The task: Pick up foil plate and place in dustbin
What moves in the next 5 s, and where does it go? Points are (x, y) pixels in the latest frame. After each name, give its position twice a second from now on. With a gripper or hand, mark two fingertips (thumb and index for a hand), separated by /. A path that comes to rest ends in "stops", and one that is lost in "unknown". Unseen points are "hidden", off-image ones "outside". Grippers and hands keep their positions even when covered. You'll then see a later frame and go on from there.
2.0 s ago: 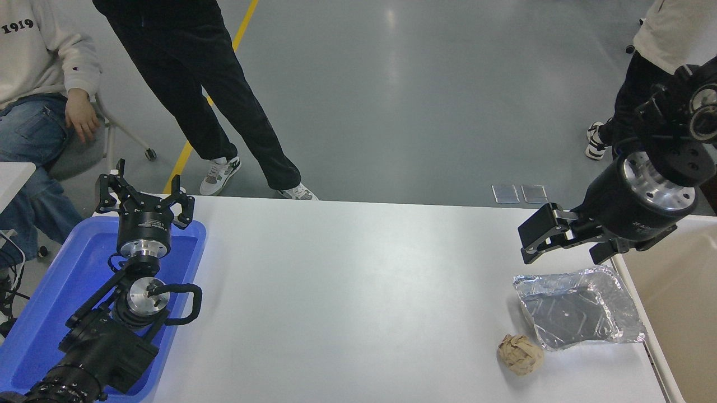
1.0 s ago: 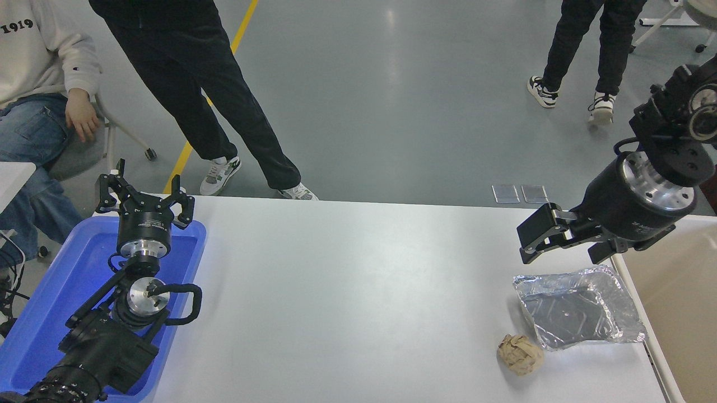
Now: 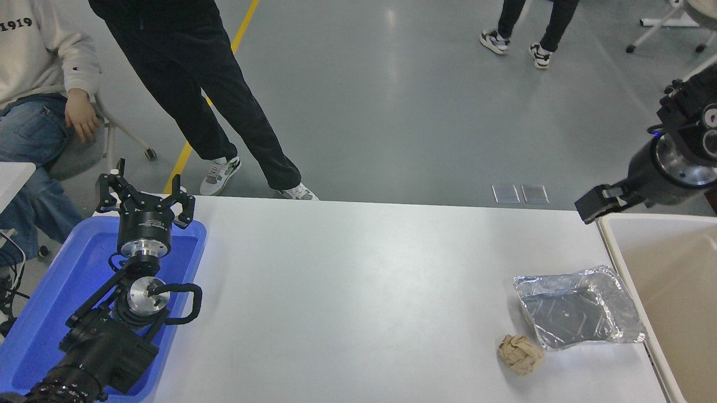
aluminium foil tray: (579, 308) (579, 308) (579, 308) (579, 308) (579, 308) (579, 308) (576, 308) (583, 293) (603, 268) (613, 218) (657, 141)
human hand (person in white sweatshirt) on the left: (67, 125)/(83, 142) (67, 125)/(83, 142) (67, 125)/(83, 142) (67, 125)/(83, 142) (67, 124)/(84, 141) (61, 125)/(77, 141) (56, 127)/(71, 142) (59, 130)/(73, 143) (59, 129)/(72, 143) (39, 110)/(44, 121) (11, 62)/(1, 75)
human hand (person in black) on the right: outside outside outside outside outside outside outside (185, 46)/(188, 66) (201, 74)/(189, 83) (142, 51)/(134, 55) (117, 4)/(104, 8)
robot's right gripper: (590, 217)/(649, 202) (612, 240)/(667, 230) (616, 276)/(667, 269) (604, 290)/(652, 281) (609, 301)/(650, 292) (617, 303)/(635, 299) (619, 303)/(619, 303) (628, 287)/(628, 287) (662, 263)/(662, 263) (675, 212)/(675, 212) outside

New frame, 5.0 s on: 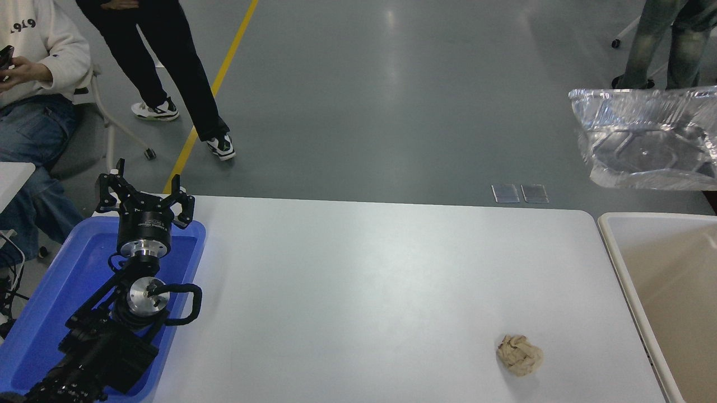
aluminium foil tray: (658, 139) (706, 54) hidden (715, 189) (706, 280) (676, 313) hidden hidden hidden hidden hidden
human hand (person in white sweatshirt) on the left: (10, 60)/(0, 74) (9, 60)/(0, 73) (4, 53)/(0, 67) (1, 48)/(0, 65) stops
robot's right gripper: outside outside outside outside outside outside outside outside (688, 66)/outside (587, 65)/(639, 82) (508, 146)/(563, 146)

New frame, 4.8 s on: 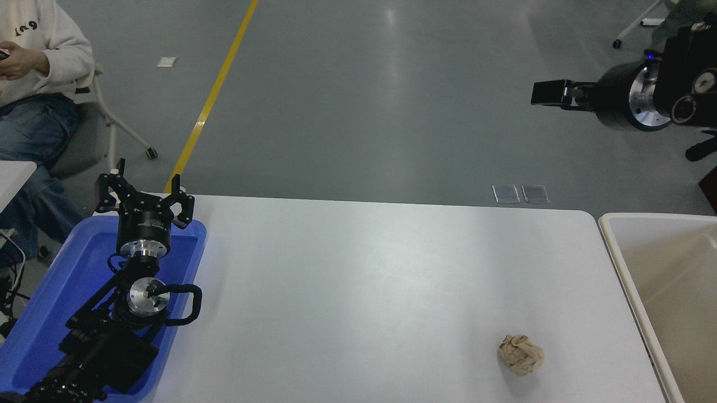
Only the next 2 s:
robot's right gripper: (531, 106)/(585, 111) (499, 202)/(554, 198) (509, 242)/(567, 238) (529, 247)/(590, 242) (546, 266)/(611, 263)

